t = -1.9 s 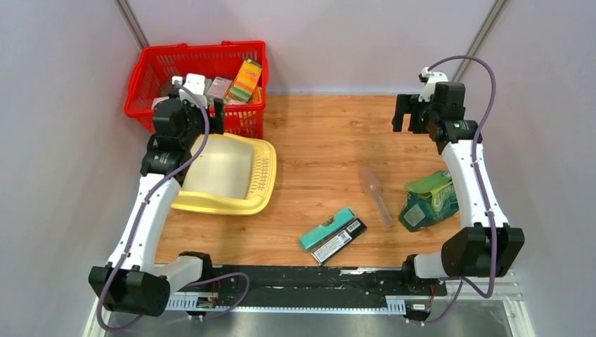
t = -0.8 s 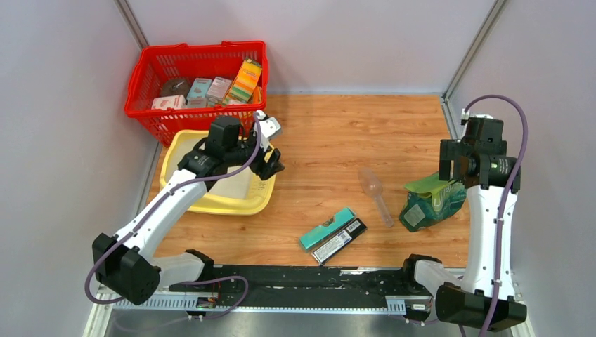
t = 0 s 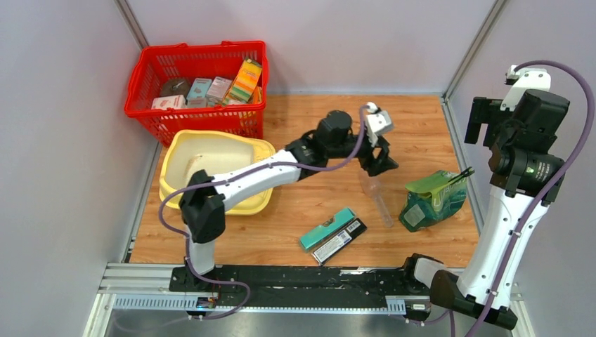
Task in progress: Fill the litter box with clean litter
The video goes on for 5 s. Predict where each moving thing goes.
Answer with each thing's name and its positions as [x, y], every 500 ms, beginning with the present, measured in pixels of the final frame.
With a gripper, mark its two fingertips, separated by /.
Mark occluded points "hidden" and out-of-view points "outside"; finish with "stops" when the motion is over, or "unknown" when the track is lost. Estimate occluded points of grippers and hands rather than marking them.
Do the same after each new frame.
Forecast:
green litter bag: [432, 200] [432, 200] [432, 200] [432, 200] [431, 199] [408, 194] [385, 189] [384, 189] [386, 189] [385, 186] [388, 177]
clear plastic scoop: [375, 195] [375, 195] [375, 195] [375, 195] [375, 194] [364, 190] [353, 186] [353, 186] [353, 186] [353, 186] [346, 171]
black bag clip: [459, 177] [459, 177] [459, 177] [459, 176] [456, 172] [431, 169] [407, 167] [406, 168] [413, 167] stops
robot's left gripper: [390, 146]/[399, 165] [438, 164]/[448, 183] [438, 186]/[446, 201] [436, 194]/[437, 196] [430, 186]/[430, 186] [401, 166]/[401, 166] [377, 172]/[377, 173] [357, 134]/[364, 150] [293, 140]/[302, 155] [281, 151]/[289, 166] [279, 151]/[288, 166]
robot's right gripper: [479, 128]/[525, 133] [469, 133]/[513, 137] [464, 135]/[507, 140] [463, 135]/[506, 138] [453, 143]/[496, 141] [430, 170]/[464, 155] [411, 182]/[431, 159] [399, 182]/[411, 154] [383, 171]/[387, 149] [386, 166]/[386, 166] [397, 111]/[399, 107]

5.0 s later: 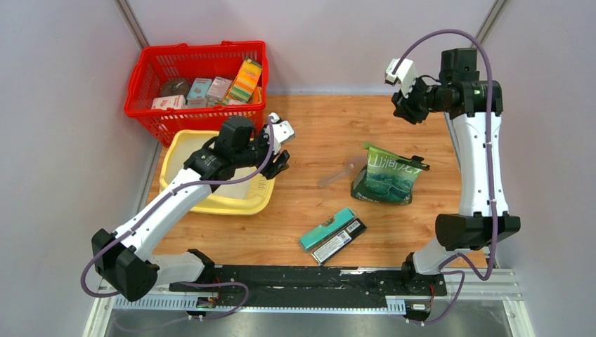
green litter bag: [388, 176] [388, 176] [386, 179] [369, 183] [334, 183] [315, 180] [301, 178] stops
black bag clip: [414, 163] [414, 163] [411, 162] [390, 163] [353, 163] [333, 159] [318, 157] [317, 157] [326, 150] [383, 175] [388, 213]
robot's left gripper: [279, 151]/[289, 166] [349, 121]/[356, 139] [385, 156]/[387, 166] [370, 165]/[370, 165] [327, 166]/[327, 166] [305, 162]/[305, 162] [288, 146]/[293, 161] [273, 162]/[280, 176] [268, 161]/[277, 175] [271, 159]/[280, 172] [273, 159]/[281, 171]
robot's right gripper: [395, 114]/[399, 107] [433, 131]/[459, 127] [420, 170]/[436, 181] [389, 166]/[398, 177] [356, 169]/[364, 177] [358, 151]/[367, 145] [332, 166]/[335, 141] [317, 162]/[316, 145] [319, 153]/[319, 152] [386, 168]/[387, 167] [387, 209]/[388, 209]

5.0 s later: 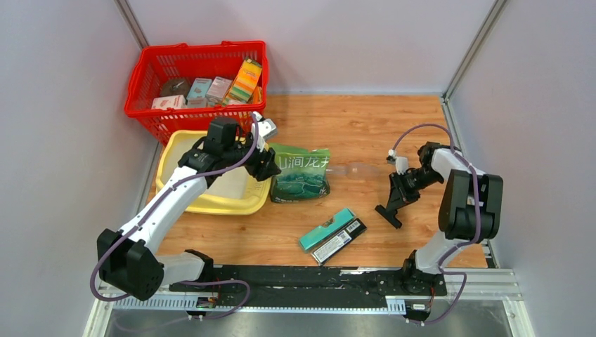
clear plastic scoop: [348, 170] [348, 170] [348, 170] [349, 169] [360, 148] [335, 128] [317, 123] [311, 119] [304, 119] [304, 123] [292, 139]
robot's left gripper: [273, 159]/[281, 171] [272, 159]/[280, 172] [269, 156]/[277, 171] [264, 154]/[272, 170] [266, 151]/[275, 166] [292, 126]/[301, 139] [295, 110]/[307, 124] [292, 125]/[302, 144] [301, 120]/[308, 130] [310, 125]/[310, 125] [283, 141]/[283, 141]
robot's right gripper: [387, 210]/[389, 209] [384, 198]/[400, 194] [370, 173]/[375, 152] [359, 178]/[358, 162] [363, 169]/[367, 159] [337, 133]/[339, 124] [322, 144]/[323, 137] [319, 133]/[318, 128] [314, 136]/[311, 136] [314, 133]/[314, 129] [323, 117]/[337, 100]

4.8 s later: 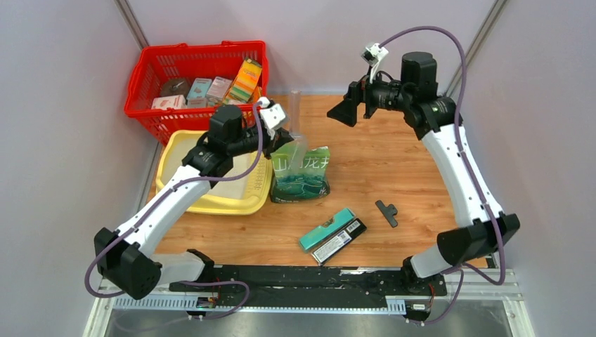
green litter bag: [300, 172] [300, 172] [300, 172] [300, 172] [300, 171] [299, 165] [300, 162] stops
clear plastic scoop: [296, 135] [287, 146] [286, 150] [271, 181] [270, 209] [275, 216] [277, 221] stops
robot's left gripper: [294, 137]/[294, 137] [279, 146]/[279, 146] [282, 150]/[282, 150] [269, 179]/[269, 179] [267, 208]/[267, 208] [273, 216]/[273, 216] [275, 220]/[275, 220] stops
robot's right gripper: [327, 114]/[343, 98] [305, 133]/[317, 119] [294, 132]/[304, 119] [325, 114]/[336, 109] [300, 139]/[306, 142] [294, 140]/[294, 140] [296, 136]/[296, 136] [297, 135]/[300, 129] [317, 130]/[331, 124] [321, 149]/[336, 144] [319, 146]/[333, 144]

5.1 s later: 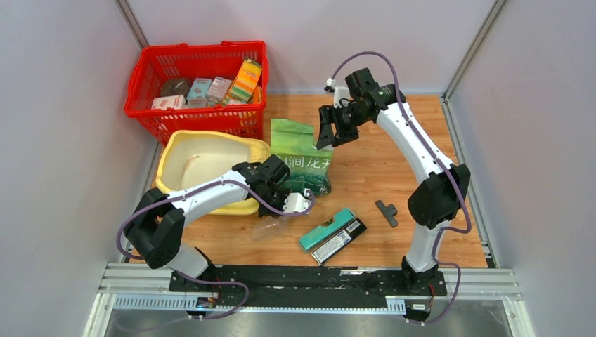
clear plastic scoop: [280, 222] [280, 222] [279, 222] [279, 222] [282, 212] [290, 187] [297, 162] [301, 142] stops
robot's left gripper: [278, 218]/[278, 218] [277, 218]/[277, 218] [276, 219]/[276, 219] [276, 219]/[276, 219] [277, 217]/[277, 217] [276, 211]/[276, 211] [289, 167]/[289, 167] [296, 144]/[296, 144] stops
robot's right gripper: [318, 147]/[333, 145] [317, 146]/[331, 145] [321, 146]/[331, 146] [322, 163]/[341, 158] [340, 150]/[362, 138] [339, 116]/[364, 102] [327, 138]/[342, 124] [310, 130]/[323, 125] [303, 131]/[312, 127] stops

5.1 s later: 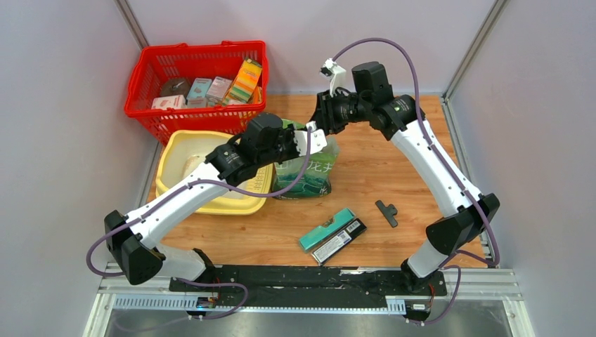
clear plastic scoop: [304, 140] [335, 116] [342, 119] [346, 123] [341, 136] [337, 141] [335, 137] [333, 134] [329, 136] [325, 139] [322, 140]
robot's left gripper: [298, 139]/[298, 139] [272, 118]/[280, 132] [288, 131]/[295, 143] [290, 113]/[297, 130] [297, 130]/[299, 145] [296, 145]/[296, 145] [293, 141]/[293, 141] [304, 114]/[304, 114] [296, 126]/[296, 126] stops
robot's right gripper: [305, 130]/[309, 128] [338, 102]/[342, 100] [349, 99]/[353, 97] [349, 111]/[353, 109] [344, 122]/[349, 121] [336, 129]/[341, 127] [329, 139]/[334, 138] [332, 125]/[338, 124] [329, 129]/[334, 129] [326, 132]/[332, 132] [320, 135]/[326, 135]

